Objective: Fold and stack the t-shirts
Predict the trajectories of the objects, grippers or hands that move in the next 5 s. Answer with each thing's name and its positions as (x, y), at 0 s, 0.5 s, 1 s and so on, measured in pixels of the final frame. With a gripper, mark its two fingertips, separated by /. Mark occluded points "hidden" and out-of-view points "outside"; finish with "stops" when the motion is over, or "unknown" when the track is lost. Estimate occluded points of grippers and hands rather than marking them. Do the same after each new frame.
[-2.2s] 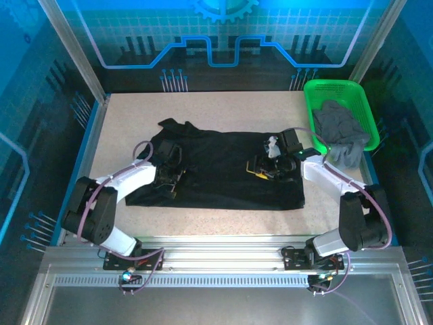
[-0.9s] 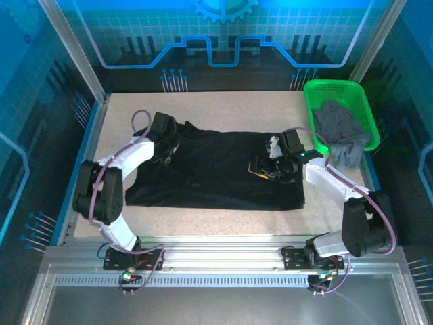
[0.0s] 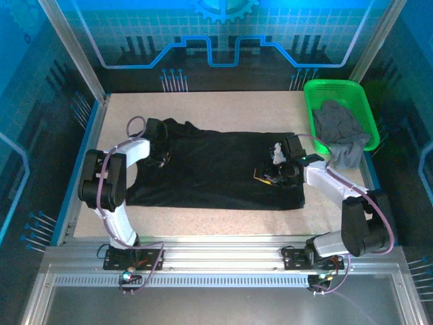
black t-shirt: (216, 169) (216, 169) (214, 170) (210, 172) (208, 173) (208, 173) (208, 172) (208, 171) (208, 171) (207, 175) (207, 180)
robot's left gripper: (167, 158)/(168, 157) (163, 170)/(165, 167) (148, 191)/(149, 188) (136, 156)/(139, 144) (147, 137)/(152, 125) (153, 129)/(154, 125) (154, 117)/(154, 117) (156, 112)/(156, 112) (157, 115)/(157, 114) (153, 121)/(153, 121) (143, 163)/(143, 163)
robot's right gripper: (255, 176)/(261, 179) (264, 184)/(267, 186) (253, 190)/(256, 191) (247, 169)/(253, 170) (255, 135)/(261, 138) (271, 133)/(279, 136) (276, 134)/(285, 138) (278, 134)/(288, 139) (280, 135)/(284, 137) (283, 132)/(283, 132) (287, 154)/(288, 154)

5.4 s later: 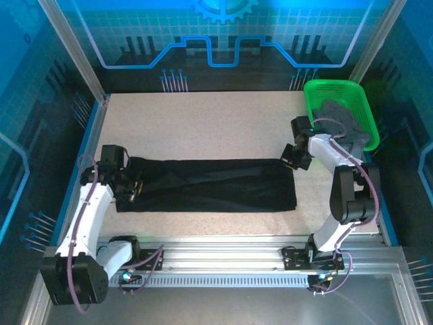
black t-shirt: (206, 185) (206, 186) (206, 186) (206, 186) (206, 186) (206, 186) (206, 186) (206, 186) (207, 187) (207, 187) (208, 175)
robot's left gripper: (139, 187)/(139, 187) (141, 201)/(141, 201) (139, 202)/(139, 202) (140, 204)/(144, 196) (128, 174)/(133, 163) (133, 180)/(138, 172) (137, 174)/(140, 170) (134, 180)/(134, 180) (129, 194)/(134, 186) (141, 172)/(144, 168) (155, 159)/(158, 155)
robot's right gripper: (289, 165)/(289, 165) (291, 172)/(293, 173) (283, 170)/(285, 171) (282, 180)/(284, 182) (270, 170)/(273, 171) (268, 169)/(272, 170) (267, 169)/(271, 170) (267, 169)/(270, 170) (267, 168)/(270, 169) (266, 168)/(270, 170) (264, 152)/(268, 153)

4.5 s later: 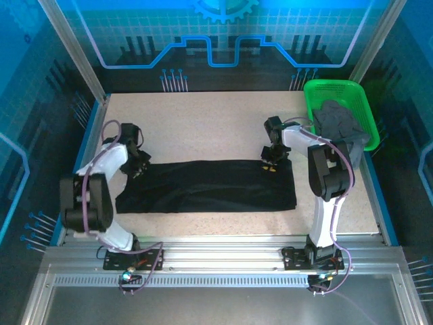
black t-shirt: (207, 187) (208, 175) (209, 163) (210, 156) stops
robot's left gripper: (141, 172)/(144, 168) (155, 159)/(158, 155) (143, 153)/(151, 143) (147, 181)/(154, 171) (148, 178)/(148, 177) (150, 196)/(153, 188) (170, 184)/(178, 178) (179, 184)/(189, 183) (184, 180)/(184, 180) (191, 177)/(191, 177) (197, 176)/(197, 176)
robot's right gripper: (266, 168)/(270, 170) (264, 151)/(268, 153) (260, 131)/(269, 136) (244, 151)/(253, 155) (245, 148)/(253, 152) (245, 151)/(254, 155) (235, 157)/(243, 161) stops

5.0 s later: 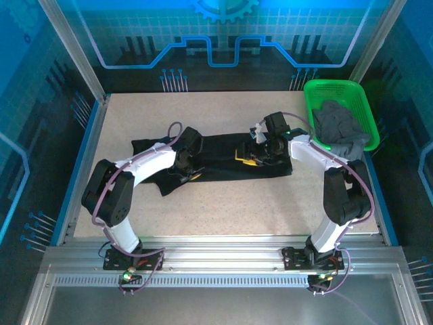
robot's left gripper: (196, 176)/(197, 176) (192, 174)/(197, 170) (150, 167)/(151, 166) (149, 173)/(153, 169) (150, 170)/(152, 169) (152, 165)/(152, 165) (151, 163)/(151, 163) (145, 148)/(145, 148) (142, 147)/(142, 147) (144, 150)/(144, 150) (130, 147)/(137, 140)
robot's right gripper: (236, 158)/(243, 161) (236, 157)/(244, 161) (234, 158)/(241, 161) (233, 157)/(240, 160) (232, 156)/(239, 159) (232, 155)/(239, 159) (232, 156)/(238, 159) (232, 156)/(238, 159) (232, 156)/(239, 159) (235, 159)/(242, 162) (260, 146)/(266, 149)

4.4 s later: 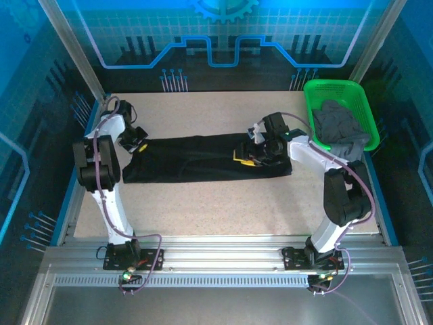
black t-shirt: (210, 158) (210, 158) (210, 158) (218, 154) (227, 155) (230, 156) (230, 156) (230, 157) (229, 162) (228, 150) (227, 138)
robot's left gripper: (143, 148)/(143, 148) (131, 149)/(138, 142) (161, 162)/(164, 157) (171, 137)/(174, 132) (219, 112)/(222, 106) (212, 108)/(218, 99) (196, 196)/(206, 188) (204, 222)/(215, 216) (208, 223)/(209, 223) (210, 197)/(210, 197) (207, 147)/(207, 147)
robot's right gripper: (234, 158)/(241, 161) (253, 149)/(259, 153) (271, 144)/(275, 145) (272, 172)/(277, 172) (241, 202)/(246, 203) (248, 184)/(257, 188) (256, 203)/(266, 206) (258, 211)/(259, 211) (258, 217)/(258, 217) (259, 196)/(260, 197) (252, 143)/(253, 144)

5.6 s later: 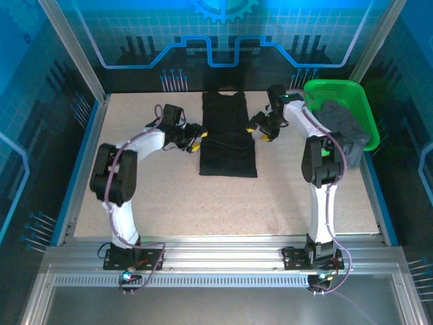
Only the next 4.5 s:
black t-shirt: (227, 135) (227, 135) (227, 135) (225, 128) (222, 140) (221, 152) (219, 152) (219, 149) (219, 149) (217, 143)
robot's left gripper: (199, 146)/(206, 136) (200, 179)/(206, 168) (206, 170)/(207, 168) (204, 130)/(204, 130) (202, 198)/(202, 198) (198, 195)/(198, 195) (197, 129)/(198, 128) (191, 140)/(196, 129) (227, 180)/(232, 163) (232, 162)/(232, 162)
robot's right gripper: (250, 132)/(260, 139) (250, 171)/(261, 177) (249, 171)/(252, 173) (249, 130)/(249, 131) (253, 191)/(253, 191) (253, 187)/(253, 188) (240, 129)/(241, 130) (246, 121)/(257, 129) (251, 148)/(260, 156) (257, 144)/(265, 152)

